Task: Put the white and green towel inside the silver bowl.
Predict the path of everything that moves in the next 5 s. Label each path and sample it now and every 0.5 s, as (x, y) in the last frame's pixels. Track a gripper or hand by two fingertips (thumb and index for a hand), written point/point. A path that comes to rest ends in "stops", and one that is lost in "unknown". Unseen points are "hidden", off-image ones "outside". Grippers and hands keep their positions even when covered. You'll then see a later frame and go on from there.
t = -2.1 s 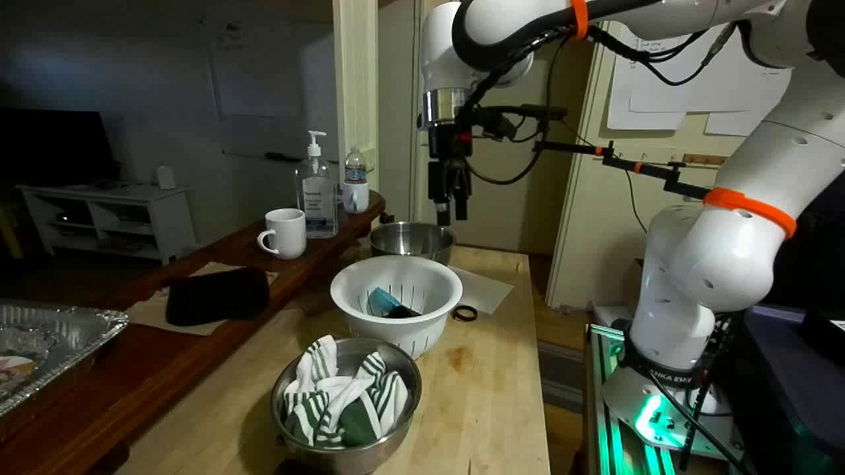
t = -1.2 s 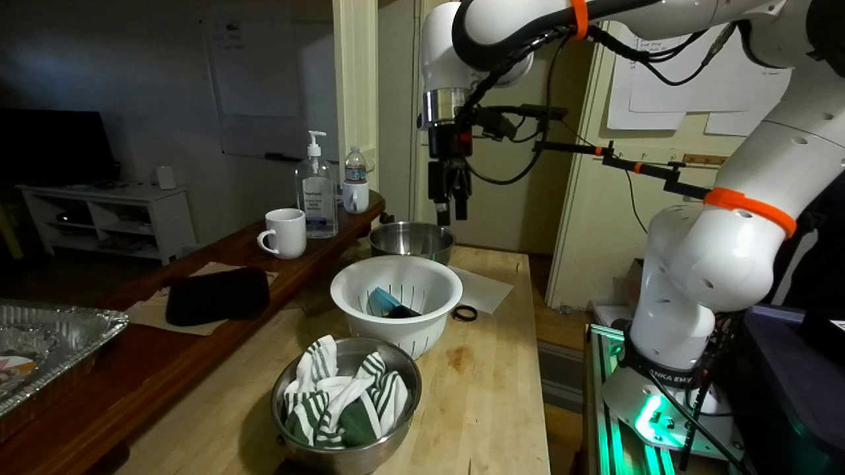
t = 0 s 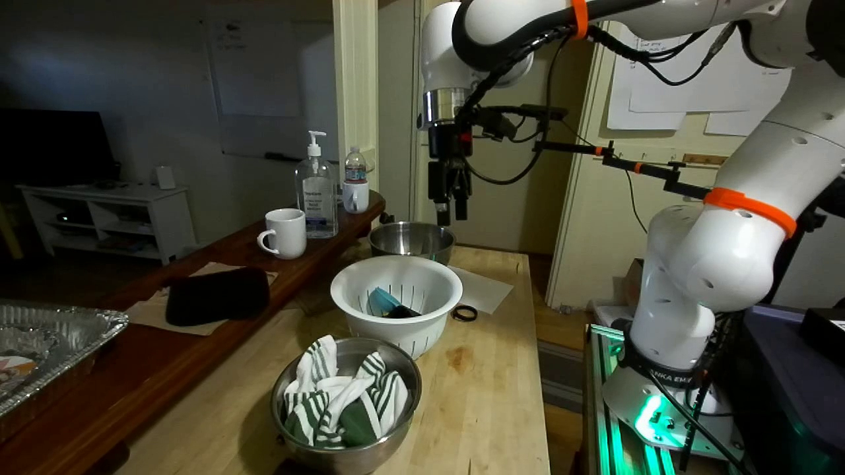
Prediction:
gripper: (461, 220)/(446, 226) (461, 220)/(446, 226) (461, 220)/(446, 226) (461, 221)/(446, 228) (453, 281)/(460, 309) (430, 312)/(453, 348) (393, 323)/(416, 360) (336, 364)/(369, 398) (313, 381)/(349, 413) (313, 403)/(341, 427) (315, 413)/(320, 418)

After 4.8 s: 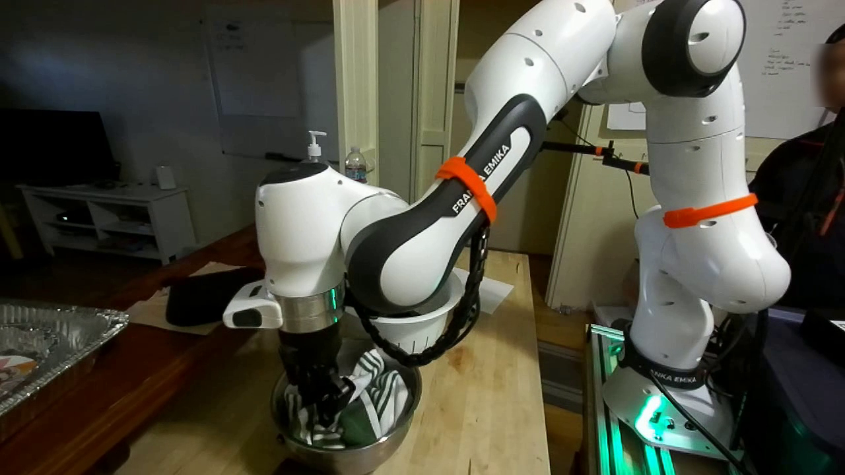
white and green striped towel: (345, 398) (347, 396) (316, 351) (283, 303) (277, 239) (293, 160) (326, 100) (384, 76) (417, 95) (434, 119) (441, 152)
gripper: (313, 409)/(327, 422) (314, 405)/(317, 408) (305, 329)/(307, 331) (257, 194)/(257, 195) (246, 171)/(245, 172) (251, 57)/(250, 57) (316, 23)/(314, 24) (386, 7)/(384, 8) (413, 28)/(411, 30) (426, 51)/(424, 52) (438, 97)/(436, 99)

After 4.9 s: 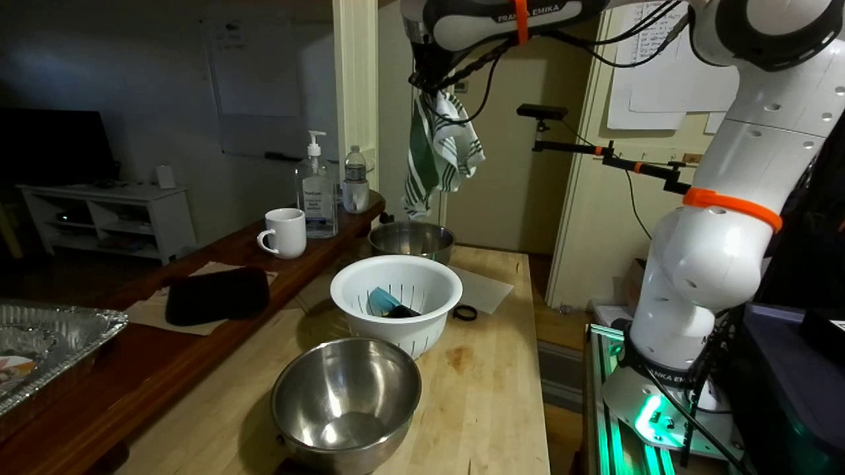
white and green striped towel: (441, 146) (440, 186) (441, 207) (439, 219) (436, 229) (432, 236) (430, 241) (427, 241) (423, 241) stops
operator's hand: outside outside outside outside outside outside outside (773, 205)/(756, 216) (762, 217)/(750, 227) (760, 203)/(746, 214) (763, 158)/(746, 175)
gripper: (438, 91)/(436, 93) (442, 132)/(440, 134) (440, 152)/(438, 154) (442, 162)/(440, 164) (428, 198)/(426, 199) (418, 204)/(417, 206) (408, 228)/(406, 229) (404, 234)/(402, 235) (395, 234)/(393, 235) (400, 247)/(398, 247) (411, 223)/(394, 228)

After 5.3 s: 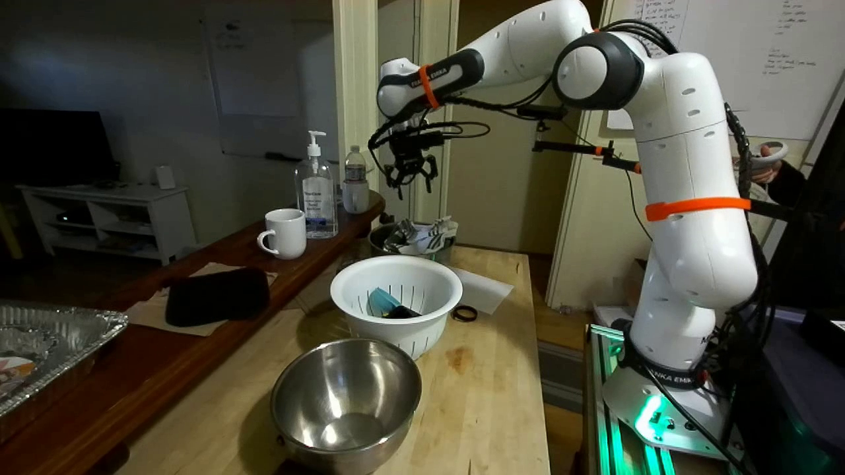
operator's hand: (767, 150)/(753, 166) (786, 170)/(767, 185) (793, 174)/(773, 188) (792, 172)/(772, 187) (789, 168)/(769, 184) (786, 164)/(766, 181) (786, 186)/(768, 199) (782, 192)/(767, 206) (776, 205)/(763, 219) (768, 221)/(757, 234) (762, 235)/(753, 247)
gripper: (429, 192)/(404, 199) (453, 183)/(425, 194) (447, 197)/(417, 202) (462, 194)/(434, 195) (458, 194)/(430, 196) (459, 195)/(431, 197) (475, 210)/(446, 212) (465, 234)/(440, 234) (446, 237)/(431, 236) (437, 250)/(435, 250) (428, 265)/(426, 266)

